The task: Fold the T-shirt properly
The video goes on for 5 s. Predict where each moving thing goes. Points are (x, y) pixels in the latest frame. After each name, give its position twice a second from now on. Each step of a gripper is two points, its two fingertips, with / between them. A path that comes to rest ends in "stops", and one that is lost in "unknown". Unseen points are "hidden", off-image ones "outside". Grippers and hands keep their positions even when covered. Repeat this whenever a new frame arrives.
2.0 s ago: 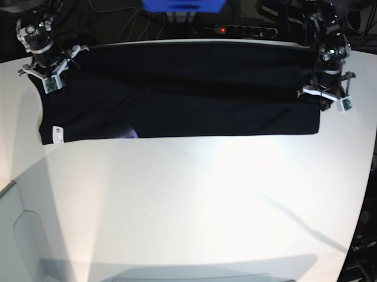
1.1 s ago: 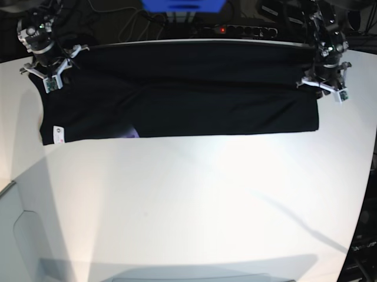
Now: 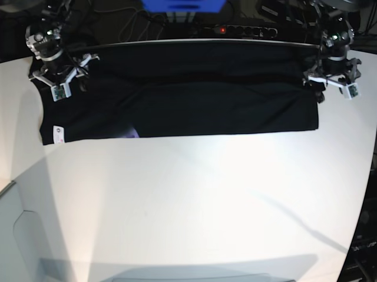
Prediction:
black printed T-shirt: (176, 90) (176, 90) (176, 90) (168, 92) (159, 95) (151, 97) (144, 98) (140, 98) stops
robot's left gripper: (340, 93)/(320, 100) (327, 82)/(308, 89) (317, 85)/(309, 88) (322, 88)/(320, 89) (307, 113)/(305, 113) (189, 101)/(186, 100) (161, 107)/(159, 106) (145, 106)/(143, 105) (146, 122)/(128, 110) (169, 98)/(152, 86) (148, 88)/(134, 74)
robot's right gripper: (85, 89)/(67, 94) (85, 88)/(67, 93) (85, 88)/(67, 93) (89, 86)/(72, 90) (90, 88)/(73, 92) (90, 88)/(73, 92) (90, 88)/(73, 93) (90, 88)/(73, 93) (90, 88)/(73, 93) (92, 91)/(75, 95) (77, 112)/(59, 115)

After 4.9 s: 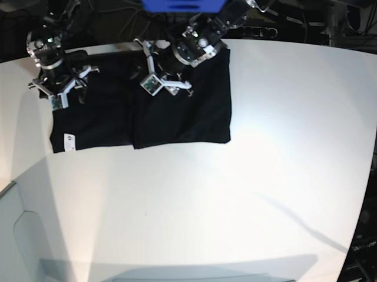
black printed T-shirt: (140, 99) (140, 99) (141, 99) (144, 100) (148, 100) (156, 101) (179, 99) (193, 99) stops
robot's left gripper: (148, 90)/(134, 76) (206, 117)/(189, 106) (246, 113)/(229, 107) (245, 115)/(227, 110) (255, 116)/(238, 112) (256, 125)/(238, 120) (257, 123)/(239, 119) (295, 121)/(276, 120) (339, 112)/(316, 118) (345, 105)/(320, 113) (343, 95)/(318, 103)
robot's right gripper: (84, 102)/(66, 106) (64, 117)/(47, 118) (69, 111)/(53, 111) (66, 112)/(63, 112) (60, 126)/(58, 126) (147, 120)/(144, 122) (231, 103)/(229, 105) (234, 101)/(232, 104) (232, 110)/(219, 128) (224, 103)/(211, 119) (253, 110)/(244, 128)

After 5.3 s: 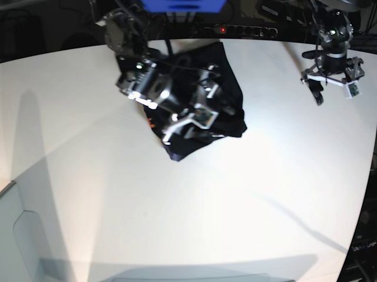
robot's left gripper: (343, 95)/(318, 103) (340, 96)/(316, 105) (340, 95)/(316, 103) (340, 95)/(316, 104) (340, 96)/(316, 105) (351, 94)/(327, 105) (354, 91)/(331, 102) (335, 108)/(315, 119) (272, 130)/(246, 133) (257, 132)/(255, 132) (258, 124)/(257, 124)
robot's right gripper: (230, 112)/(219, 132) (207, 110)/(195, 128) (213, 95)/(212, 97) (229, 50)/(228, 51) (226, 47)/(222, 63) (229, 69)/(223, 85) (249, 69)/(244, 85) (198, 135)/(187, 150) (169, 140)/(156, 152) (168, 135)/(155, 147) (166, 129)/(153, 141)

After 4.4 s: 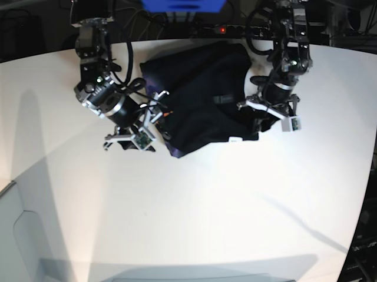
black printed T-shirt: (197, 97) (199, 97) (200, 96) (201, 96) (202, 96) (201, 97) (199, 99) (196, 105) (182, 122) (149, 122) (137, 109)
robot's left gripper: (260, 131)/(251, 132) (257, 127)/(257, 127) (258, 117)/(257, 118) (262, 112)/(253, 115) (267, 110)/(258, 112) (261, 90)/(251, 93) (241, 85)/(219, 89) (236, 90)/(221, 93) (213, 128)/(210, 127) (161, 139)/(160, 135) (141, 131)/(142, 127)
robot's right gripper: (169, 137)/(156, 149) (166, 133)/(153, 144) (177, 127)/(165, 139) (191, 141)/(190, 142) (170, 155)/(169, 156) (163, 103)/(163, 104) (160, 113)/(159, 114) (130, 119)/(129, 119) (74, 132)/(73, 132) (46, 125)/(45, 125) (49, 124)/(48, 124)

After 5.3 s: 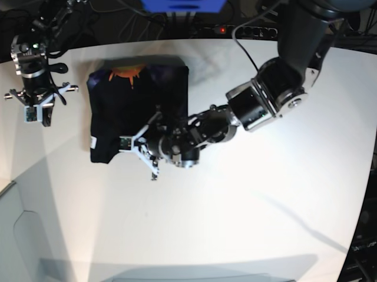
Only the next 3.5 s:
robot's left gripper: (145, 134)/(145, 130) (151, 155)/(153, 135) (214, 223)/(201, 201) (324, 140)/(305, 132) (328, 117)/(309, 110) (312, 65)/(312, 65) (273, 15)/(273, 15) outside
robot's right gripper: (49, 125)/(48, 125) (50, 128)/(49, 129) (62, 120)/(61, 120) (95, 108)/(94, 109) (103, 97)/(102, 97) (83, 73)/(82, 73) (90, 15)/(89, 15) outside

